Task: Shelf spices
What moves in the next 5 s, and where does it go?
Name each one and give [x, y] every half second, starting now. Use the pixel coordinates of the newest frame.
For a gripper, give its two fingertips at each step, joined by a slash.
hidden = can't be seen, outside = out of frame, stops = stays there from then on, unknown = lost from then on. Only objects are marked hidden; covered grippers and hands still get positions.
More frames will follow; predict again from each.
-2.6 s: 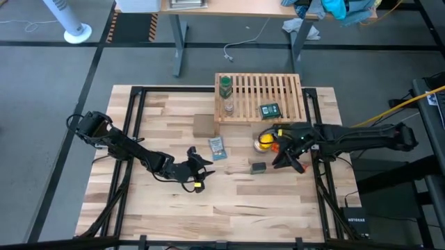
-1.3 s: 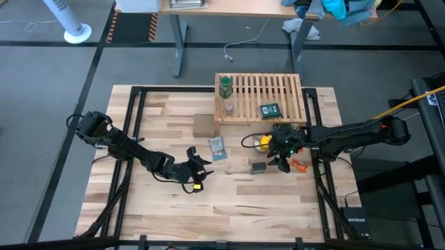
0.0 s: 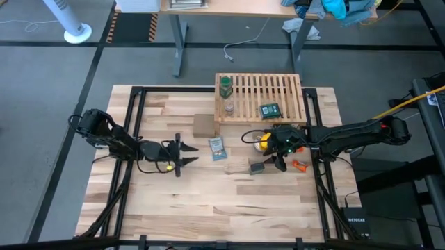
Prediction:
robot's right gripper: [263, 163]/[263, 156] [263, 163]/[263, 156] [263, 163]/[263, 156] [263, 162]/[263, 155] [261, 159]/[261, 152] [262, 161]/[262, 153] [266, 168]/[264, 161] [267, 175]/[264, 167] [264, 168]/[263, 159] stops

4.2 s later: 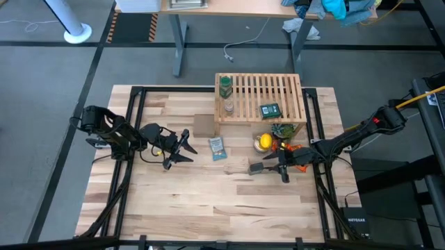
robot's left gripper: [198, 154]/[194, 161] [198, 155]/[194, 162] [198, 157]/[194, 163] [197, 159]/[194, 164] [194, 162]/[191, 168] stops
robot's right gripper: [264, 168]/[263, 160] [264, 169]/[263, 161] [264, 169]/[263, 161] [264, 169]/[263, 161] [264, 169]/[263, 161] [265, 172]/[264, 161] [264, 172]/[262, 156] [259, 177]/[256, 160] [254, 175]/[253, 160] [254, 173]/[253, 162] [253, 169]/[253, 163]

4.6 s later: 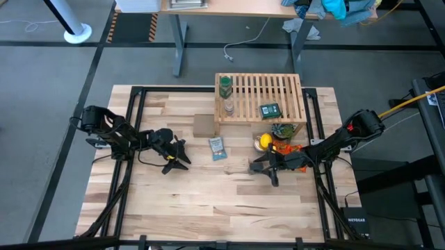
dark green spice box: [256, 168] [252, 169] [248, 170] [246, 164] [248, 131] [251, 98] [246, 91] [243, 91] stops
robot's left gripper: [191, 164]/[189, 169] [191, 164]/[189, 169] [191, 164]/[189, 169] [203, 154]/[201, 159] [208, 157]/[205, 163] [207, 161]/[205, 168] [208, 161]/[205, 167] [207, 161]/[205, 168] [207, 161]/[205, 167] [207, 160]/[205, 166] [214, 163]/[212, 170]
robot's right gripper: [253, 171]/[253, 162] [253, 169]/[252, 163] [252, 167]/[251, 162] [247, 169]/[246, 162] [251, 137]/[251, 129] [250, 97]/[251, 90] [245, 94]/[245, 88] [242, 92]/[244, 83] [242, 88]/[244, 78] [254, 90]/[255, 80] [268, 102]/[269, 91]

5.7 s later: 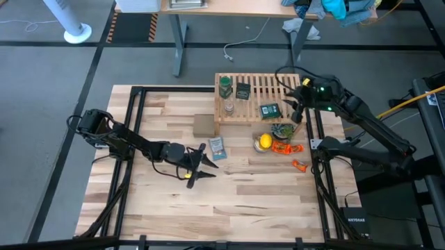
robot's left gripper: [218, 168]/[216, 176] [231, 163]/[231, 163] [242, 134]/[242, 134] [252, 124]/[252, 124] [250, 117]/[250, 117] [251, 116]/[251, 116] [251, 119]/[251, 119] [252, 123]/[252, 123] [254, 117]/[254, 117] [255, 112]/[255, 112] [255, 112]/[255, 112]
robot's right gripper: [283, 100]/[285, 95] [292, 105]/[292, 105] [293, 109]/[293, 109] [287, 109]/[287, 109] [286, 109]/[286, 109] [282, 110]/[282, 110] [278, 110]/[278, 109] stops

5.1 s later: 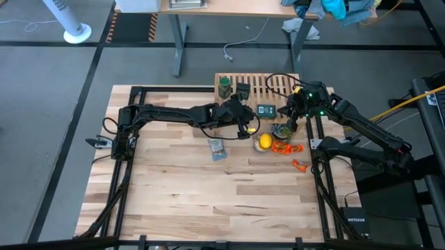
robot's right gripper: [278, 111]/[278, 111] [277, 112]/[277, 112] [277, 111]/[277, 111] [270, 114]/[270, 114] [271, 112]/[271, 112] [274, 105]/[274, 105] [273, 108]/[273, 108] [272, 108]/[272, 108] stops

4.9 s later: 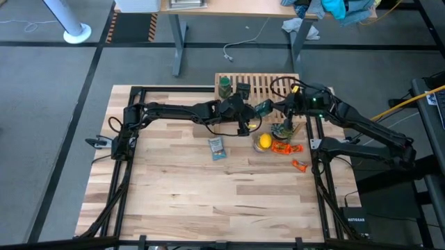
robot's right gripper: [270, 107]/[270, 107] [266, 107]/[266, 107] [266, 108]/[266, 107] [266, 108]/[266, 107] [266, 107]/[266, 107] [266, 109]/[266, 108] [266, 108]/[266, 108] [266, 109]/[266, 109] [265, 107]/[265, 107] [266, 105]/[266, 105] [263, 114]/[263, 114]

